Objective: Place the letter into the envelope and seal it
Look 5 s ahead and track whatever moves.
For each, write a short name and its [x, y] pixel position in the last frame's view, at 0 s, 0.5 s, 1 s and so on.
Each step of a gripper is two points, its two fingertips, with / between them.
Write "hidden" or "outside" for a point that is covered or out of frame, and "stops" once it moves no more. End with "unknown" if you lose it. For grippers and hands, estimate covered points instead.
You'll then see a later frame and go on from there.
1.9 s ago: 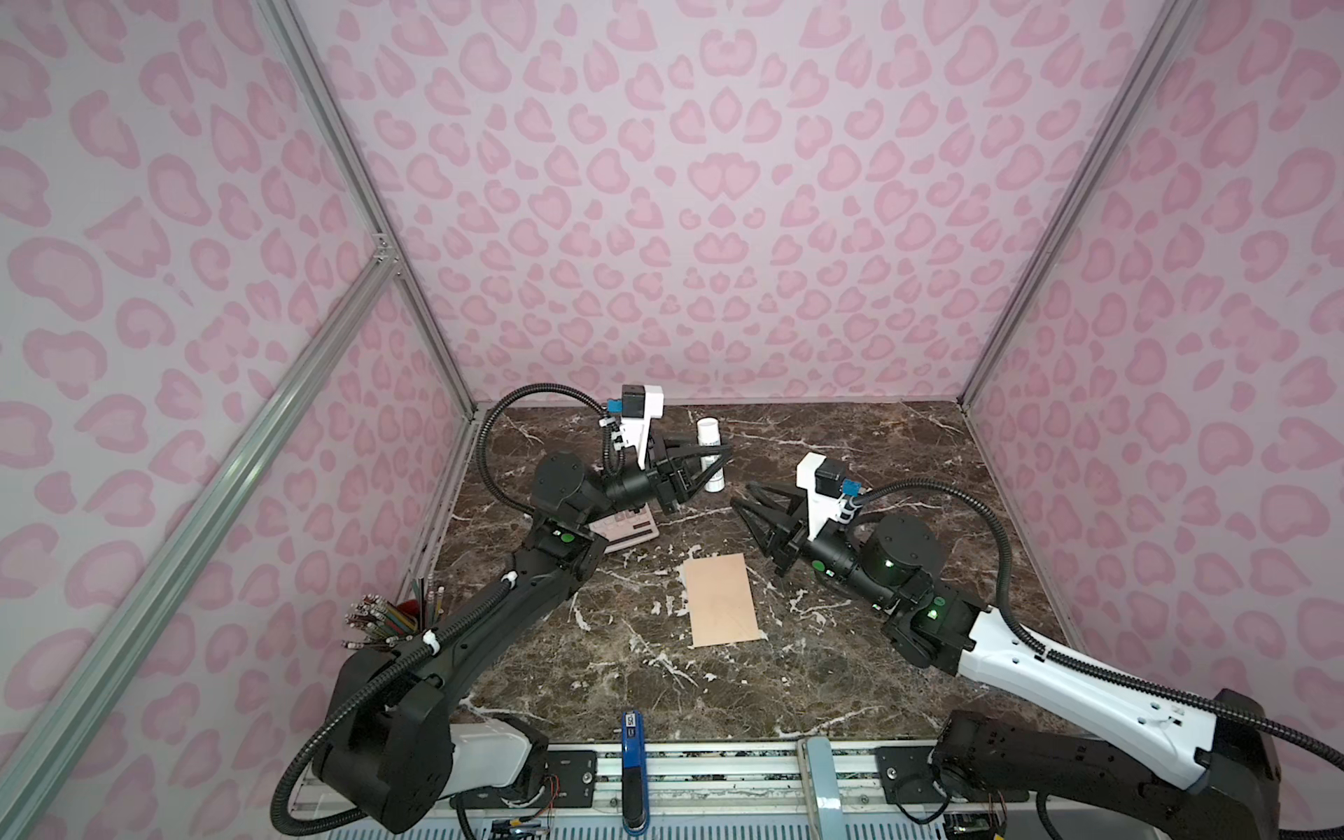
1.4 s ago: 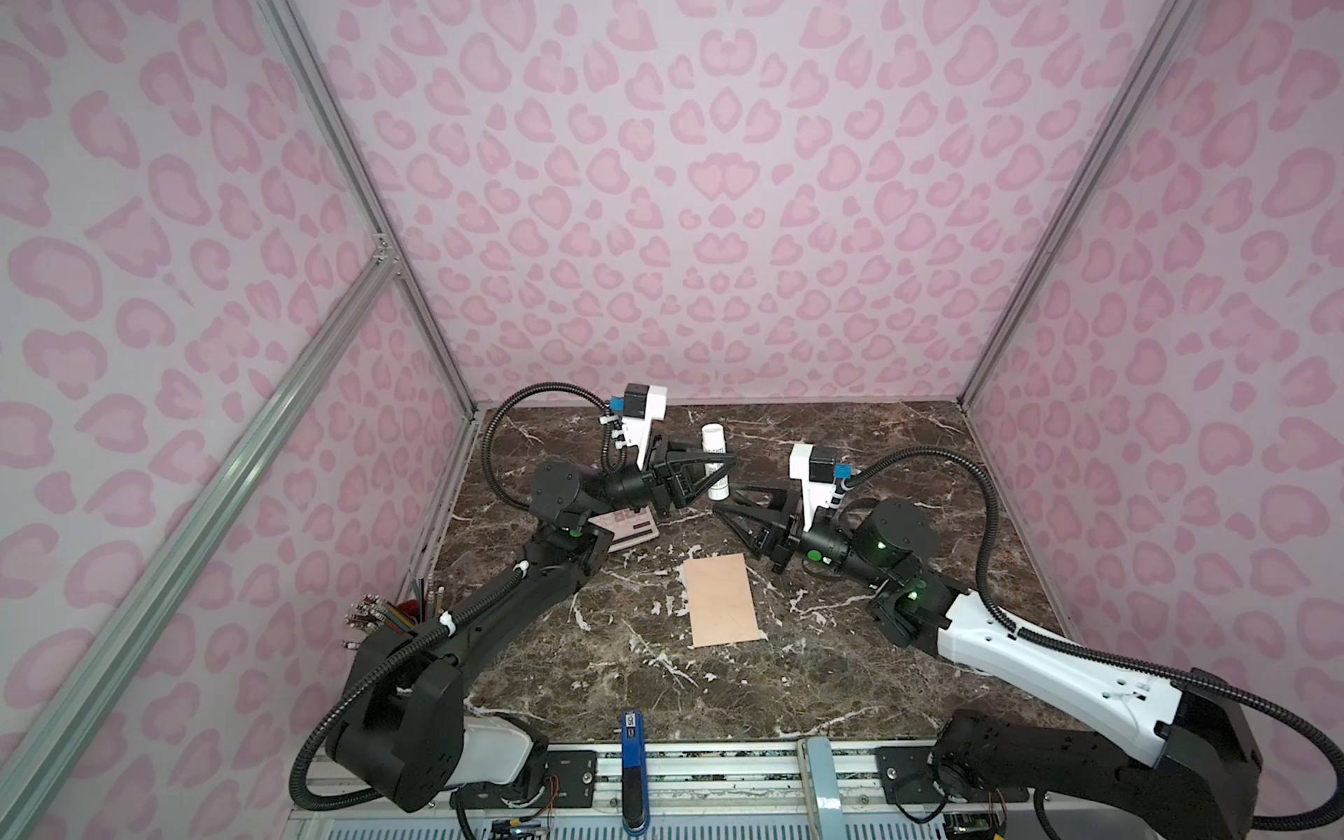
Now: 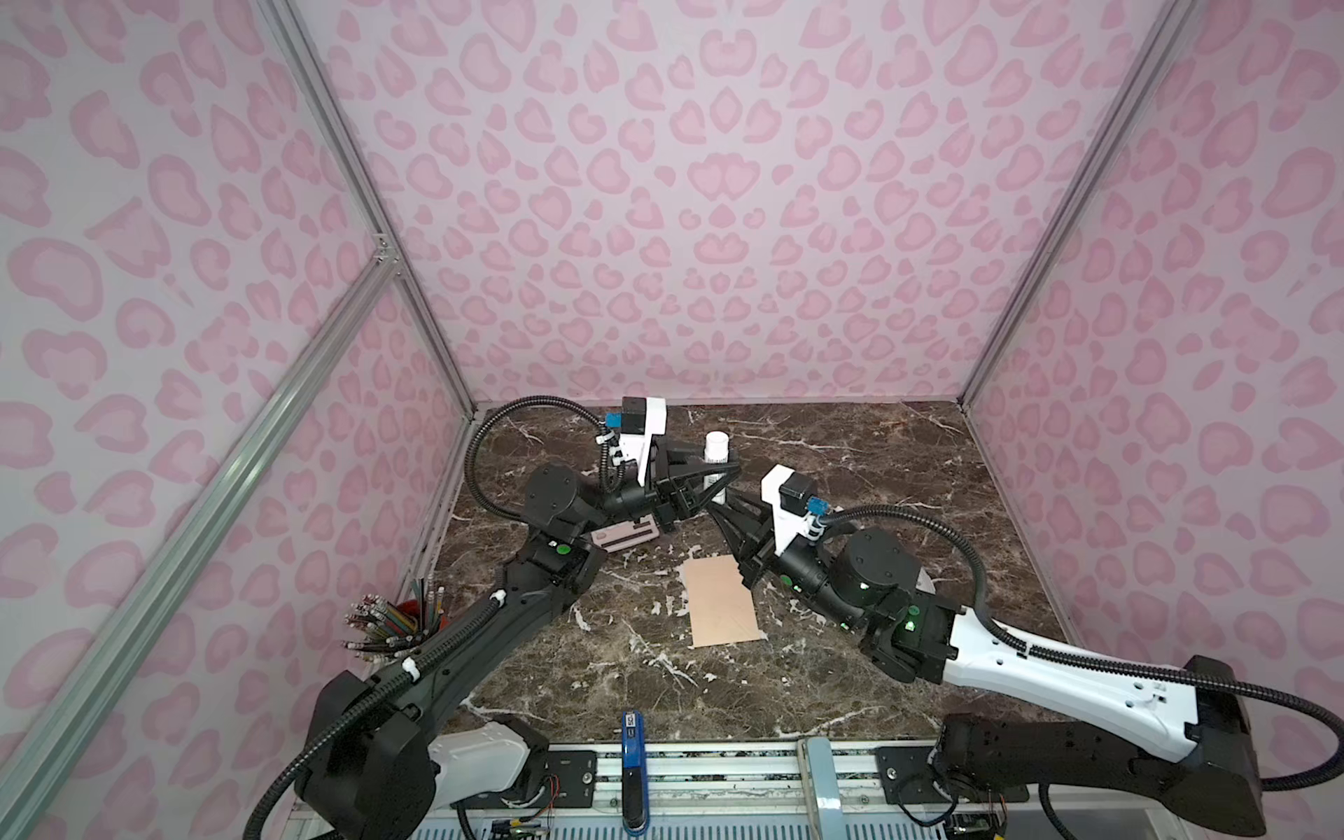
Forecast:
white glue stick: [716, 468] [710, 470] [704, 473] [701, 481] [711, 500] [725, 512] [735, 520] [737, 523] [737, 523] [735, 522] [723, 519]
clear glue cap: hidden [827, 533] hidden hidden [827, 533] [827, 533] [827, 533] [827, 533] [827, 533] [823, 530] [799, 515]
robot's left gripper: [735, 454]/[738, 467] [726, 457]/[733, 466] [719, 454]/[727, 463] [716, 468]/[725, 479] [725, 489]/[733, 499] [744, 507]/[752, 516] stops
robot's right gripper: [706, 503]/[715, 493] [703, 500]/[713, 492] [740, 490]/[755, 480] [801, 476]/[818, 470] [819, 471]/[840, 470] [827, 503]/[846, 506] [822, 513]/[843, 516] [818, 527]/[837, 530] [819, 529]/[835, 531] [821, 530]/[834, 532] [808, 493]/[821, 494]

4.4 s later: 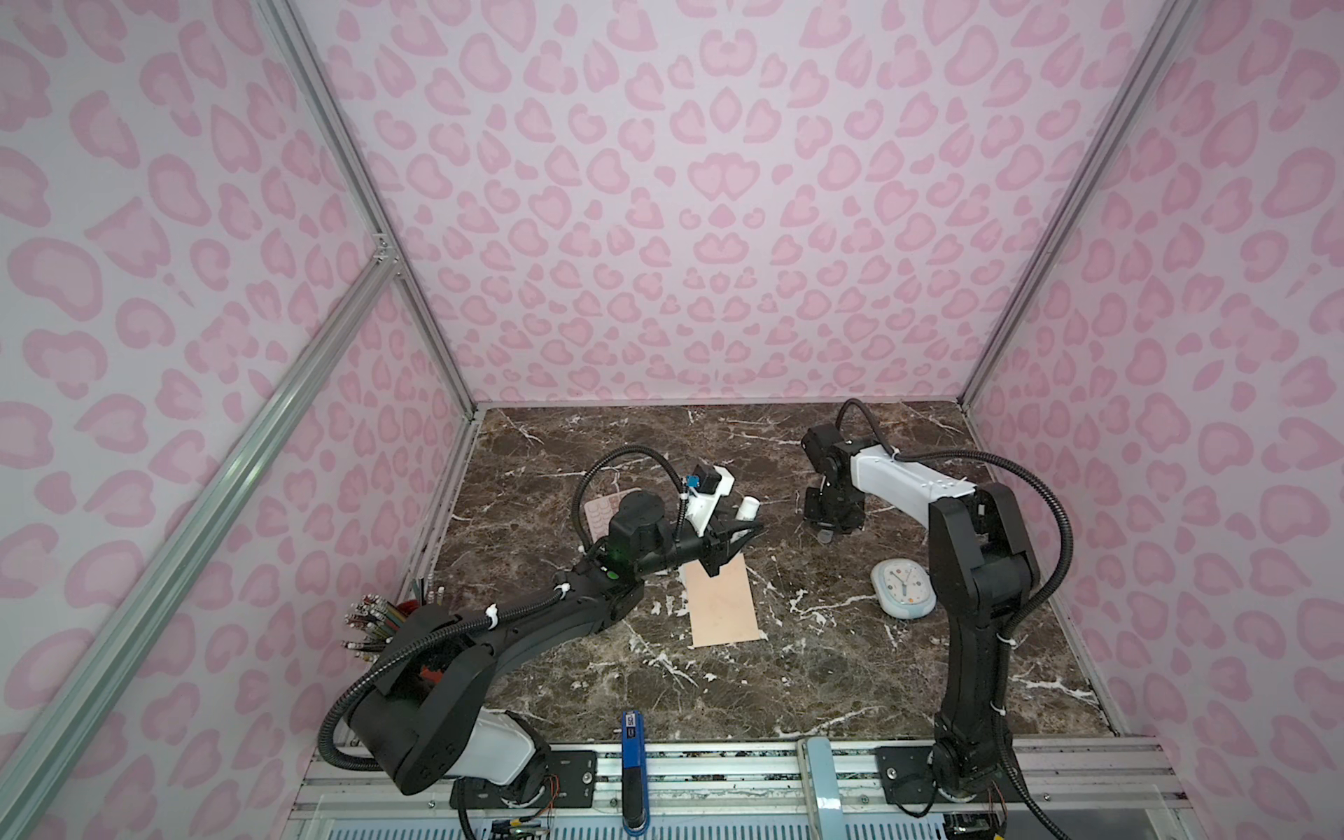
white glue stick: [737, 523] [725, 520] [713, 517] [704, 514] [708, 512] stops
clear glue cap: [827, 533] [803, 518] [779, 503] [756, 492] [740, 496] [734, 496] stops
robot's left gripper: [755, 516]/[763, 525] [753, 514]/[761, 524] [724, 513]/[734, 527] [723, 499]/[733, 513] [728, 500]/[738, 514] stops
robot's right gripper: [820, 529]/[834, 532] [817, 507]/[830, 509] [777, 483]/[788, 483] [759, 490]/[767, 487] [742, 488]/[749, 486] [737, 490]/[744, 488] [734, 490]/[741, 488] [729, 487]/[736, 485] stops

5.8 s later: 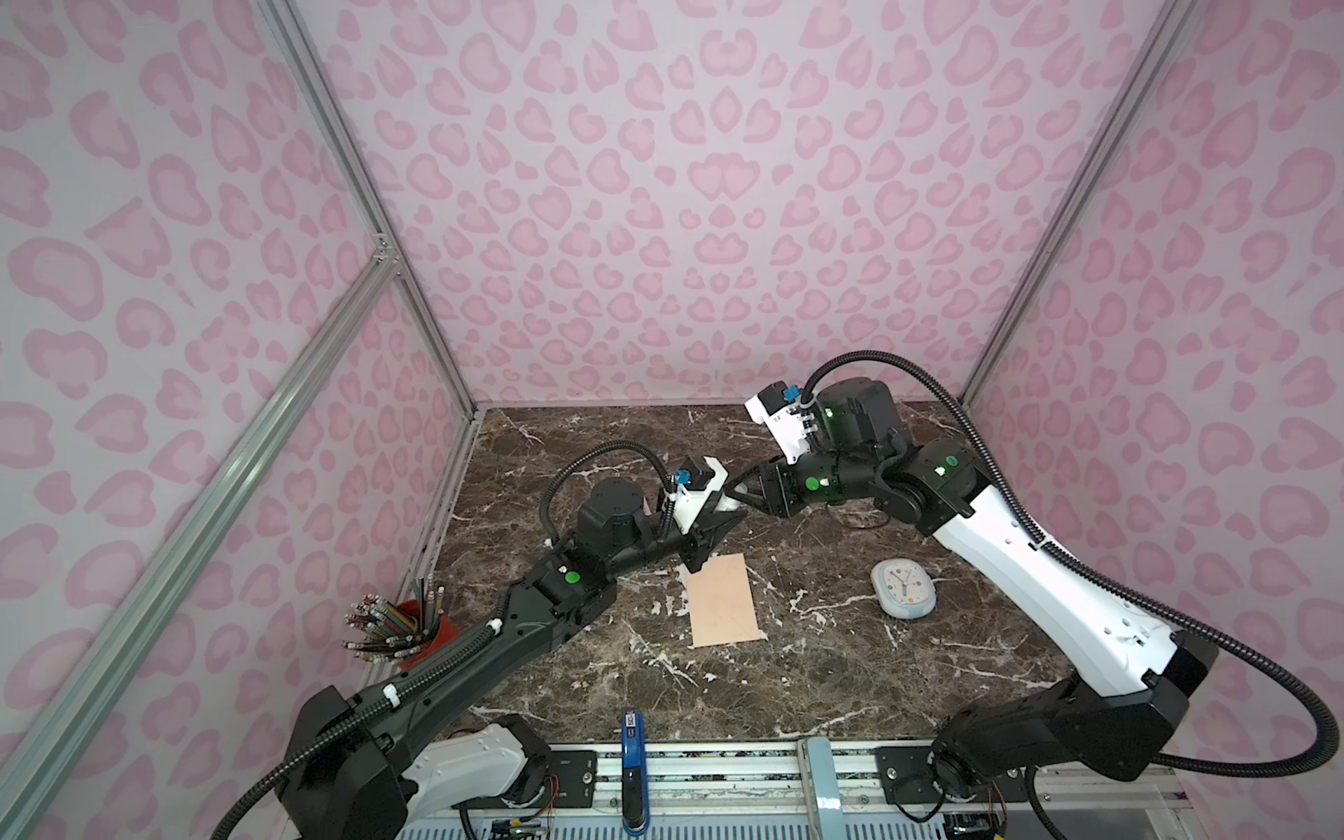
white glue stick: [716, 508] [717, 506] [718, 504] [694, 525] [664, 552] [649, 574] [649, 588] [652, 600] [658, 609] stops
clear glue cap: [731, 489] [731, 487] [731, 485] [705, 506] [672, 533] [651, 554] hidden hidden hidden hidden hidden
robot's left gripper: [735, 497]/[745, 510] [739, 488]/[749, 501] [734, 492]/[744, 505] [711, 508]/[722, 520] [671, 543]/[684, 549] [643, 572]/[657, 574] [638, 588]/[652, 588] [637, 602]/[651, 602] [644, 606]/[657, 606] [642, 604]/[668, 604] [645, 595]/[678, 595]
robot's right gripper: [725, 492]/[735, 487] [732, 497]/[744, 490] [749, 482]/[764, 476] [773, 490]/[789, 483] [766, 522]/[783, 514] [749, 551]/[765, 539] [749, 556]/[765, 544] stops

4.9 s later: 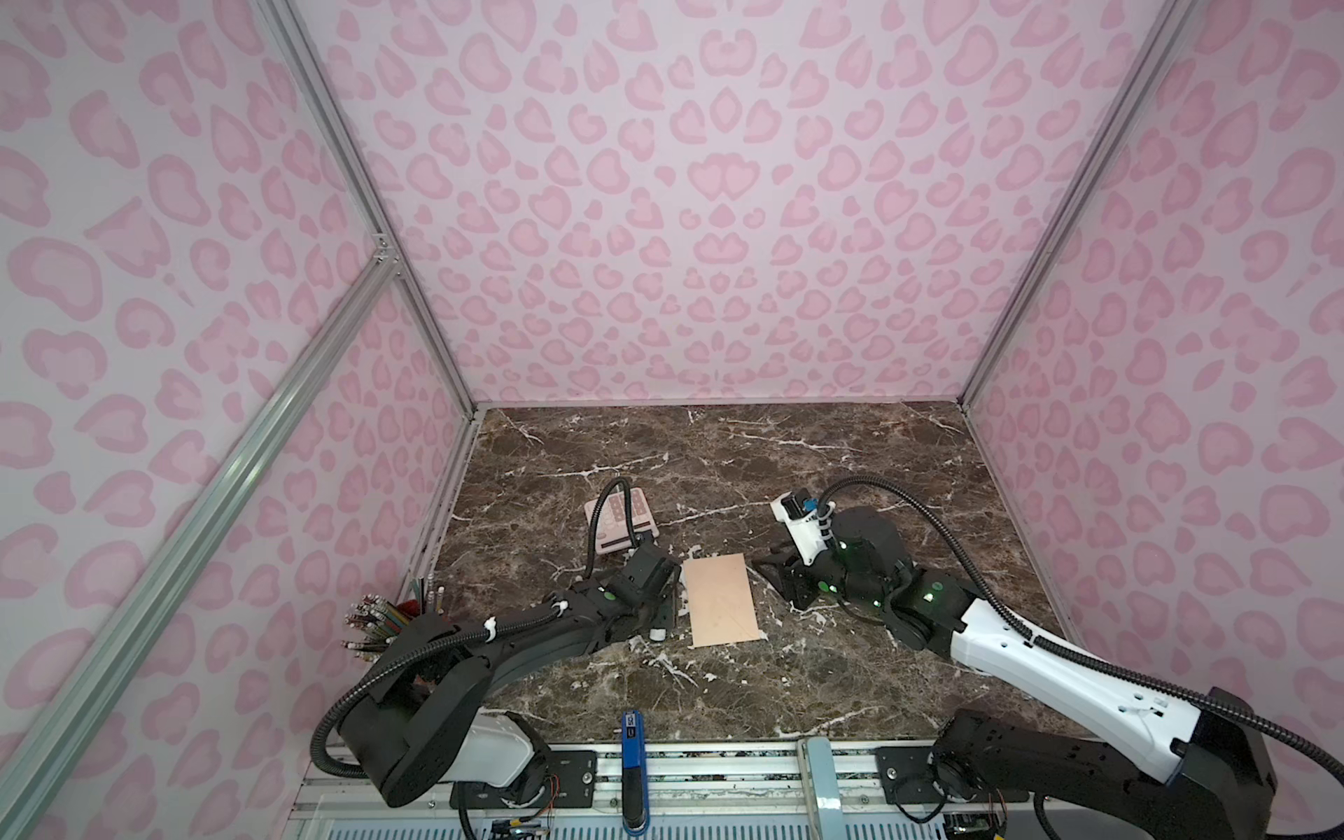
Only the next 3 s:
robot's left gripper: [641, 602]/[674, 601] [637, 546]/[677, 547] [547, 506]/[593, 497] [480, 532]/[531, 507] [466, 553]/[521, 525] [480, 533]/[533, 511] [496, 523]/[548, 508]
robot's right gripper: [752, 563]/[769, 550] [766, 549]/[784, 537] [855, 506]/[882, 506] [912, 523]/[944, 529] [909, 513]/[942, 519] [894, 509]/[950, 518] [893, 510]/[948, 519]

